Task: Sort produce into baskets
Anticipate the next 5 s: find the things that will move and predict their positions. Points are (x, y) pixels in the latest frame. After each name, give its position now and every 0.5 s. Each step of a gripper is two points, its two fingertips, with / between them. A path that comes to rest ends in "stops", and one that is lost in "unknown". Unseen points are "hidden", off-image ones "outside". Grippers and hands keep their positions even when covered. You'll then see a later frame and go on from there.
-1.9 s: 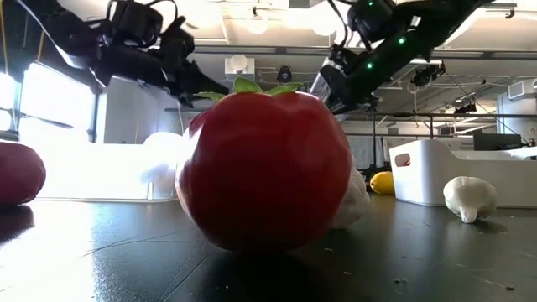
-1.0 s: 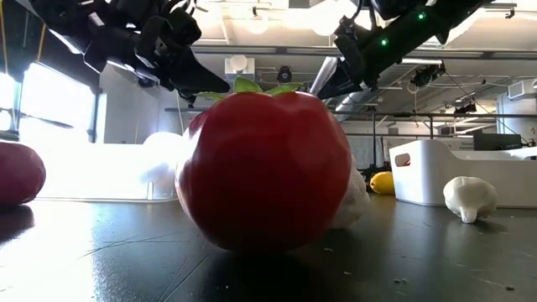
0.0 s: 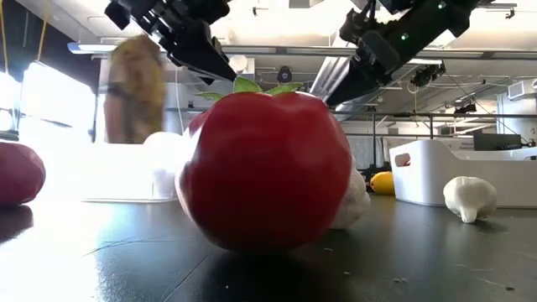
white garlic bulb: (336, 195) (336, 195) (336, 195) (336, 195) (336, 195) (336, 195) (338, 194) (334, 191) (324, 188) hidden hidden
left gripper: (237, 77)/(233, 81) (240, 77)/(235, 81) (249, 67)/(244, 73) (254, 67)/(250, 73) (254, 67)/(250, 73) (255, 67)/(251, 73) (255, 67)/(251, 73) (257, 71)/(253, 76) (261, 78)/(256, 83) (259, 80)/(253, 85) (249, 75)/(244, 80)
right gripper: (324, 103)/(327, 106) (330, 99)/(334, 102) (330, 103)/(335, 108) (330, 101)/(329, 120) (332, 96)/(321, 132) (321, 101)/(311, 142) (321, 127)/(307, 159) (330, 160)/(306, 172) (321, 166)/(299, 170) (305, 158)/(292, 161) (292, 145)/(283, 147)

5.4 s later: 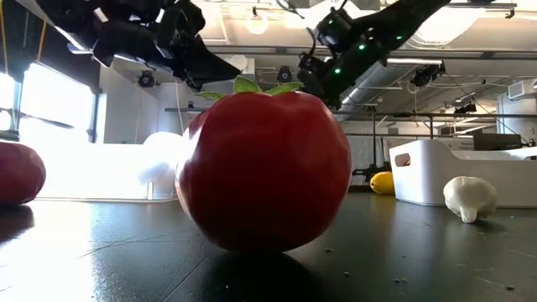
left gripper: (242, 72)/(237, 76) (237, 81)/(234, 85) (235, 83)/(232, 87) (235, 83)/(232, 88) (236, 82)/(232, 86) (237, 78)/(234, 82) (239, 74)/(236, 78) (239, 74)/(236, 78) (237, 79)/(234, 82) (227, 62)/(224, 67) (221, 67)/(217, 71)
right gripper: (281, 134)/(275, 136) (264, 138)/(260, 140) (258, 149)/(253, 150) (259, 149)/(251, 150) (270, 138)/(259, 141) (284, 121)/(276, 127) (298, 105)/(294, 113) (303, 55)/(302, 70) (310, 35)/(305, 76) (374, 79)/(378, 63) (523, 94)/(492, 47)

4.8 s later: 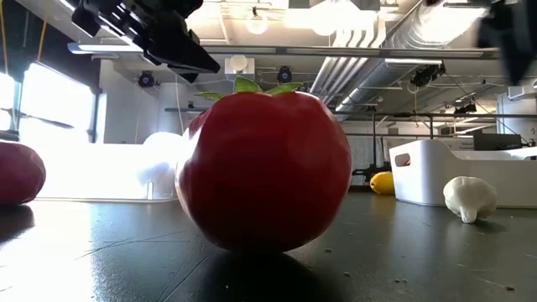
yellow lemon: hidden hidden hidden hidden hidden (413, 133) (314, 113) (284, 50) (280, 30) (270, 26) (225, 40)
left gripper: (221, 67)/(217, 71) (221, 67)/(217, 71) (221, 67)/(217, 71) (221, 67)/(217, 71) (227, 61)/(223, 66) (232, 55)/(228, 61) (234, 59)/(230, 67) (241, 48)/(244, 64) (262, 29)/(265, 56) (271, 17)/(273, 52) (222, 35)/(221, 65)
right gripper: (514, 84)/(482, 46) (535, 109)/(507, 49) outside outside outside (406, 135)/(406, 122) (309, 103)/(312, 106) (276, 37)/(283, 46) (271, 16)/(279, 28) (271, 12)/(280, 25) (274, 21)/(284, 33)

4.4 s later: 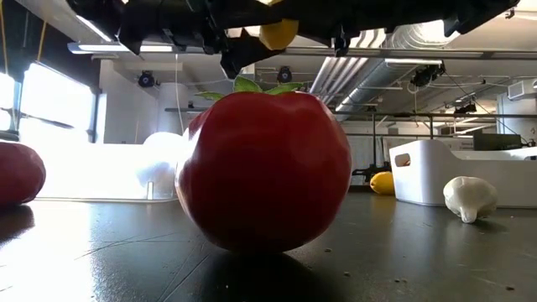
yellow lemon: (279, 23) (234, 37) (189, 51) (157, 73) (141, 107) (126, 142) (123, 176) stops
left gripper: (281, 13)/(284, 49) (232, 32)/(231, 63) (183, 50)/(179, 76) (146, 76)/(143, 95) (129, 114)/(131, 122) (111, 152)/(120, 149) (109, 161)/(117, 157) (137, 121)/(140, 116) (85, 110)/(118, 106) (14, 96)/(67, 90) (0, 107)/(21, 96)
right gripper: (270, 10)/(279, 23) (273, 19)/(283, 31) (276, 27)/(288, 39) (278, 35)/(291, 46) (278, 40)/(291, 50) (278, 45)/(291, 55) (278, 46)/(291, 56) (282, 57)/(294, 65) (292, 65)/(299, 72) (294, 69)/(300, 75) (295, 69)/(301, 75)

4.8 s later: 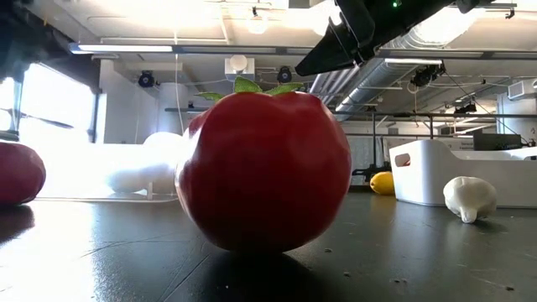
red tomato with green leaves: (8, 174) (9, 174) (9, 175) (18, 167) (61, 126) (150, 67) (237, 14) (260, 2) hidden hidden (341, 32)
left gripper: (0, 96)/(21, 84) (0, 123)/(21, 114) (0, 150)/(21, 144) (7, 161)/(33, 157) (45, 108)/(91, 105) (128, 43)/(153, 46) (228, 0)/(231, 27) (257, 0)/(257, 14) (269, 0)/(269, 4) (272, 0)/(270, 7) (264, 12)/(265, 32)
right gripper: (294, 69)/(300, 75) (295, 70)/(301, 76) (296, 71)/(301, 76) (296, 72)/(301, 77) (297, 73)/(301, 78) (293, 64)/(297, 68) (282, 39)/(286, 42) outside (268, 0)/(281, 0) (255, 1)/(270, 0) (305, 33)/(317, 23)

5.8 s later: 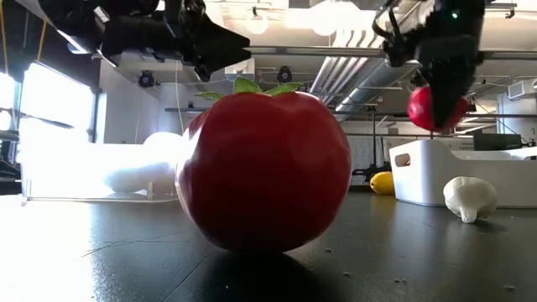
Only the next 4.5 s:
red tomato with green leaves: (436, 108) (449, 123) (461, 139) (473, 154) (478, 167) (479, 176) stops
left gripper: (250, 41)/(251, 55) (250, 42)/(251, 54) (249, 43)/(250, 53) (249, 44)/(250, 53) (250, 44)/(250, 53) (250, 44)/(250, 53) (249, 48)/(249, 56) (239, 64)/(237, 69) (210, 89)/(207, 93) (187, 110)/(184, 113)
right gripper: (440, 128)/(435, 116) (452, 142)/(447, 131) (464, 157)/(460, 146) (474, 171)/(472, 160) (474, 181)/(481, 173) (472, 179)/(489, 173) (437, 142)/(454, 138) (375, 111)/(384, 112) (336, 119)/(342, 122) (321, 137)/(326, 140)

